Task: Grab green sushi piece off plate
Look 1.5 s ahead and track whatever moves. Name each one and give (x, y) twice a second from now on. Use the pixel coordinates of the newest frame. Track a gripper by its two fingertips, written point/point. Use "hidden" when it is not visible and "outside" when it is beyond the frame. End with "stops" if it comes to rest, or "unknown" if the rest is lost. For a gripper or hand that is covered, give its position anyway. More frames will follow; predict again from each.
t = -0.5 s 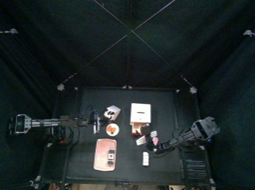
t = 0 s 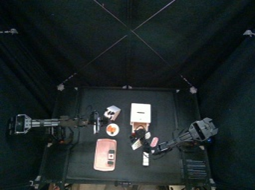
robot's right gripper: (129, 138)/(135, 132) (120, 152)/(123, 144) (114, 156)/(116, 148) (111, 157)/(114, 148)

